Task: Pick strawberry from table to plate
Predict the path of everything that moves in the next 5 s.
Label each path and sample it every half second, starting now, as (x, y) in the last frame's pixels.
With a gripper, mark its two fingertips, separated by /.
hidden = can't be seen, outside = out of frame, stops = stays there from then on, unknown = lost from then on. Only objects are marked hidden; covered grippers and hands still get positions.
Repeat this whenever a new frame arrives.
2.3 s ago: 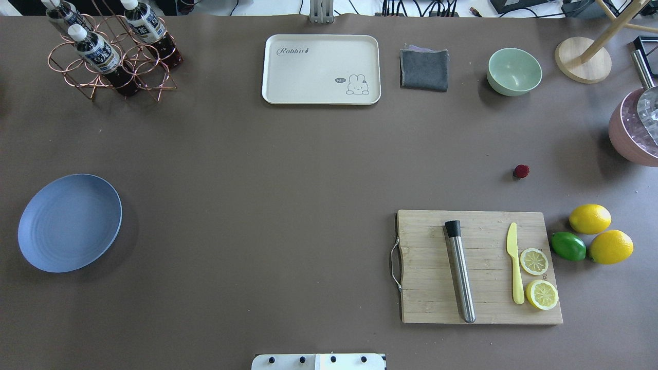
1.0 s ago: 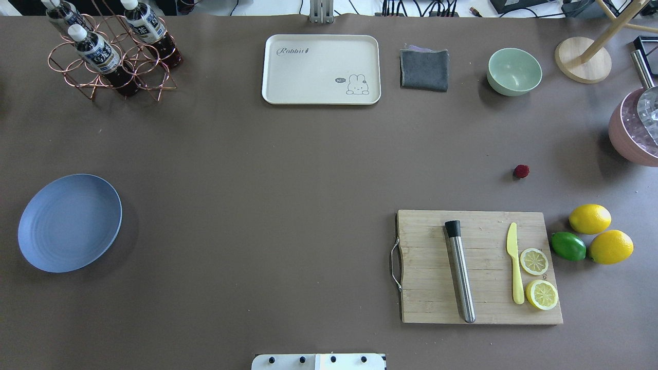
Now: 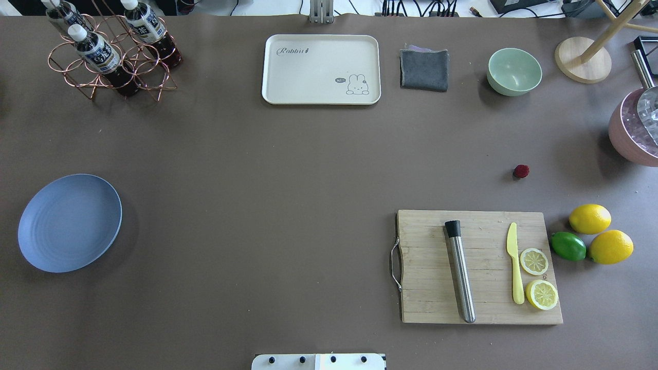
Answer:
blue round plate: (70, 223) (70, 223) (70, 223) (70, 223) (70, 223) (70, 223) (82, 221) (95, 219) (109, 217) (176, 198) (277, 195)
robot's left gripper: outside outside outside outside/(4, 161) (8, 171)/(32, 186) (21, 190)/(43, 204) (29, 204)/(47, 217) (38, 212)/(48, 219) (64, 209)/(65, 209) (151, 184)/(152, 184) (249, 188)/(250, 188)

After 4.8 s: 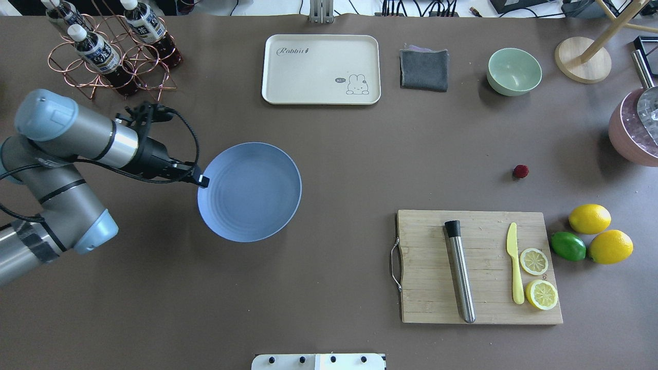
blue round plate: (250, 192) (316, 199) (321, 192) stops
robot's left gripper: (215, 185)/(216, 185) (278, 191)/(280, 191) (277, 183)/(279, 183) (268, 178)/(277, 181) (217, 156)/(245, 163) (117, 119)/(141, 128) outside/(7, 111) outside outside outside outside
robot's right gripper: outside outside outside outside (656, 156)/outside (567, 141)/(607, 141) (531, 142)/(570, 143) (523, 144)/(562, 144) (514, 148)/(551, 148) (502, 160)/(537, 162) (501, 167)/(534, 168)

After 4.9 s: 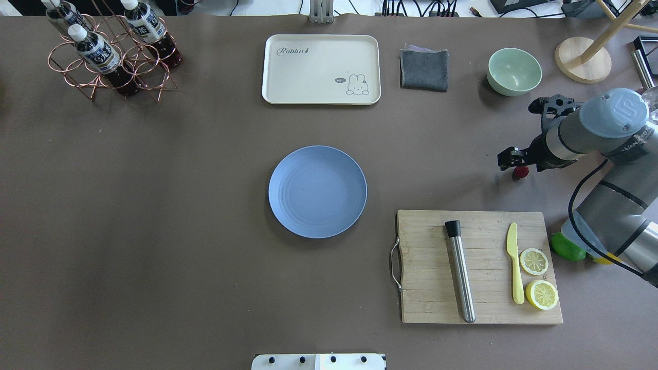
red strawberry: (521, 172) hidden hidden hidden hidden hidden hidden hidden (318, 192) stops
robot's right gripper: (501, 167)/(534, 168) (504, 171)/(532, 172) (509, 172)/(521, 172) (480, 156)/(493, 158) (403, 155)/(415, 161) (335, 177)/(347, 183) (314, 191)/(326, 197) (312, 193)/(324, 199) (308, 178)/(340, 194) (360, 157)/(399, 168) (466, 141)/(509, 141)

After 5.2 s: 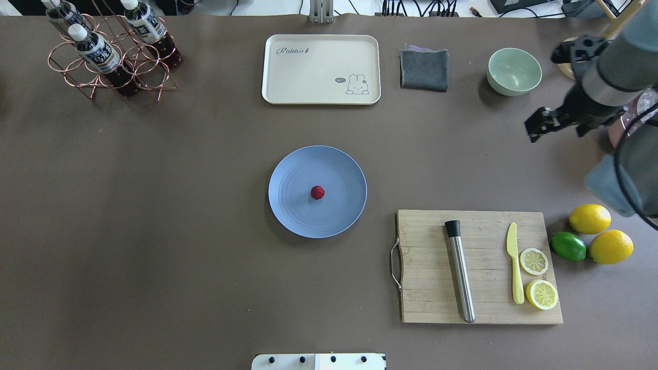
robot's right gripper: (524, 139)/(567, 135) outside outside outside outside outside stops

